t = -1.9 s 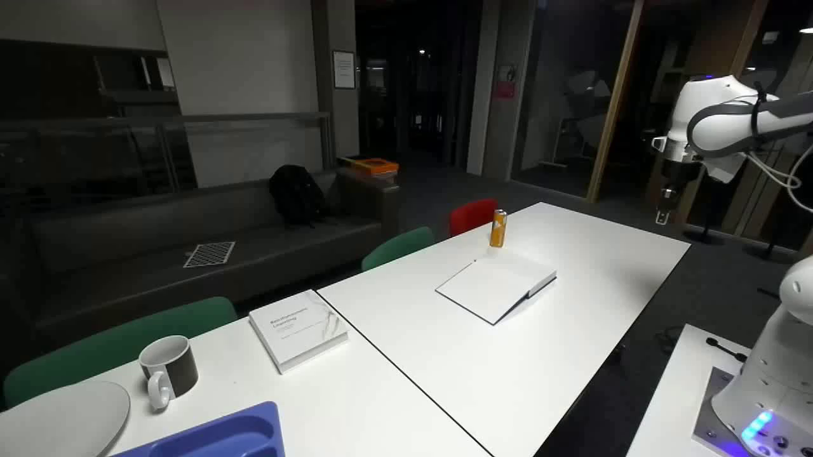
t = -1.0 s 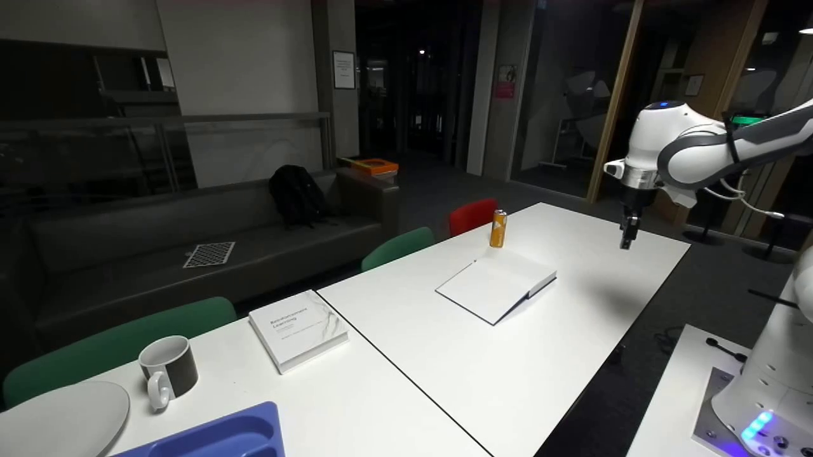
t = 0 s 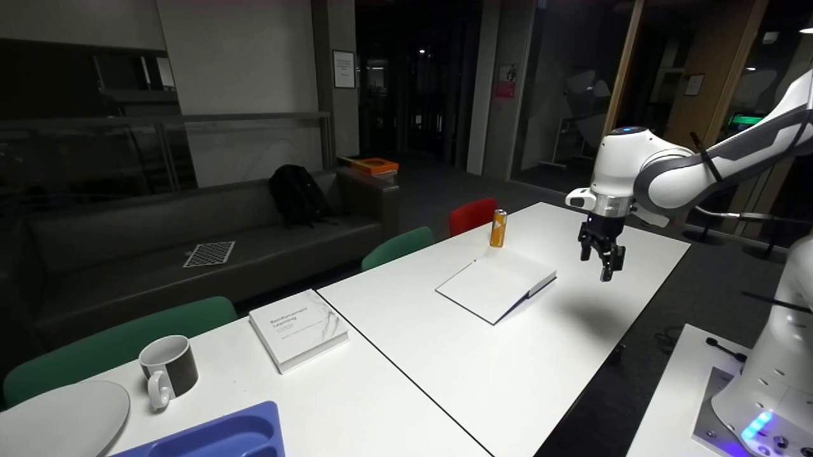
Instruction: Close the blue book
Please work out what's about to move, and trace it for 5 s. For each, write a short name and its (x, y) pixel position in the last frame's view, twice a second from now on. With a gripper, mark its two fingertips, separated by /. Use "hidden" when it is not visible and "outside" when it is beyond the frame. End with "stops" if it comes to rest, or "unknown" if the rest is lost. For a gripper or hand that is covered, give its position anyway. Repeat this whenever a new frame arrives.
gripper: (584, 260)/(603, 279) (563, 264)/(582, 287) (544, 281)/(566, 305) (542, 278)/(564, 302) (526, 262)/(548, 288) (518, 266)/(539, 291) (515, 275)/(533, 299) (512, 283)/(530, 306) (506, 283)/(525, 306) stops

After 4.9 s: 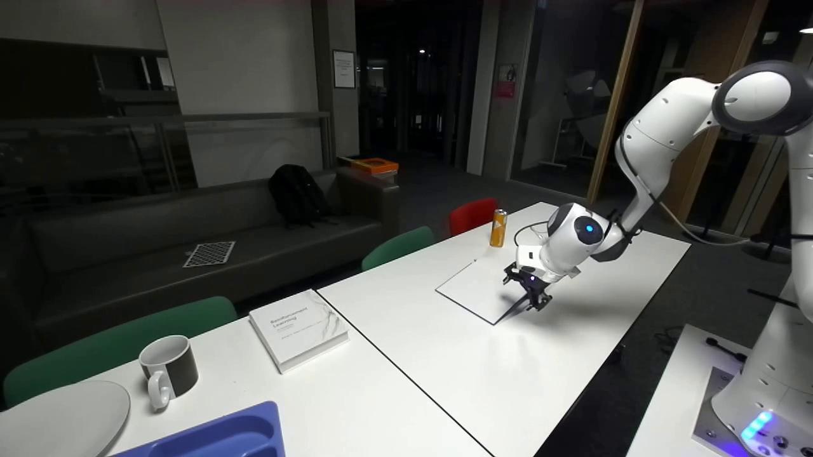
blue book: (497, 284) (497, 284) (497, 284) (497, 284) (497, 284) (497, 284) (496, 283) (496, 281) (497, 273) (503, 269) (506, 267)
gripper: (505, 285)/(524, 308) (504, 289)/(523, 312) (503, 290)/(522, 312) (500, 289)/(518, 311) (498, 287)/(515, 310) (497, 287)/(514, 309) (494, 285)/(511, 308) (493, 283)/(509, 306) (492, 272)/(505, 296) (493, 259)/(503, 285) (500, 252)/(506, 279)

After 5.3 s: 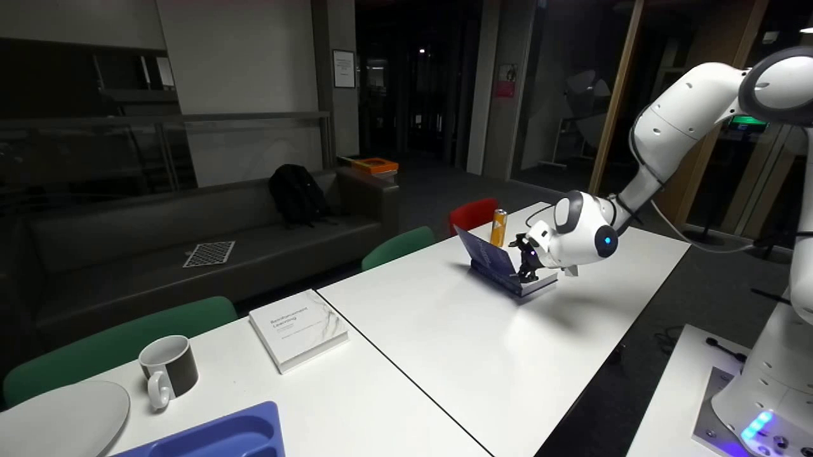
gripper: (509, 249)/(511, 276) (523, 248)/(516, 273) (533, 243)/(520, 264) (542, 240)/(526, 259) (555, 239)/(537, 256) (559, 238)/(540, 255) (561, 242)/(543, 260) (565, 256)/(550, 274) (562, 258)/(546, 275) (546, 262)/(529, 277) (527, 269)/(510, 285)

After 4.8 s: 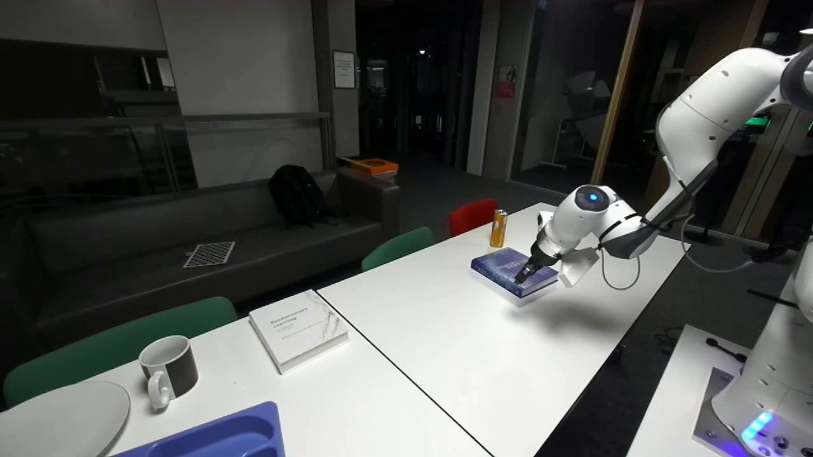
gripper: (532, 267)/(516, 283) (522, 270)/(506, 285) (513, 272)/(497, 287) (512, 275)/(495, 288) (512, 280)/(494, 293) (511, 281)/(494, 294) (513, 285)/(495, 297) stops

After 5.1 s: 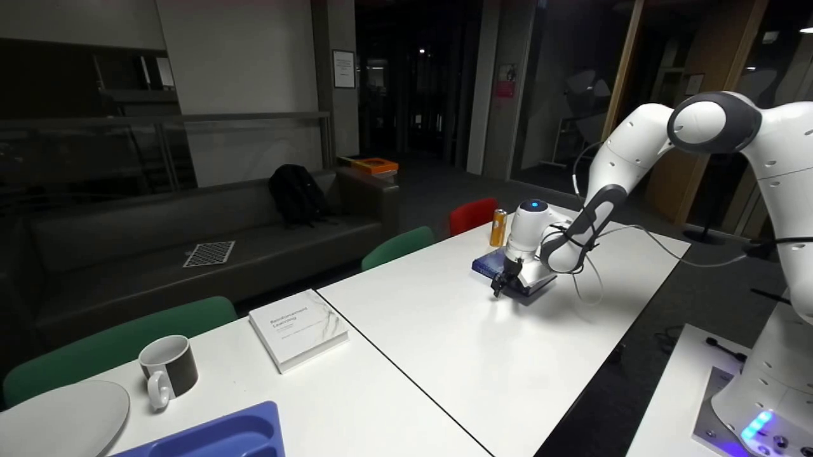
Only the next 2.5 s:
gripper: (516, 287)/(497, 296) (515, 287)/(496, 295) (513, 277)/(494, 287) (522, 254)/(505, 266) (542, 236)/(528, 252) (556, 247)/(546, 265)

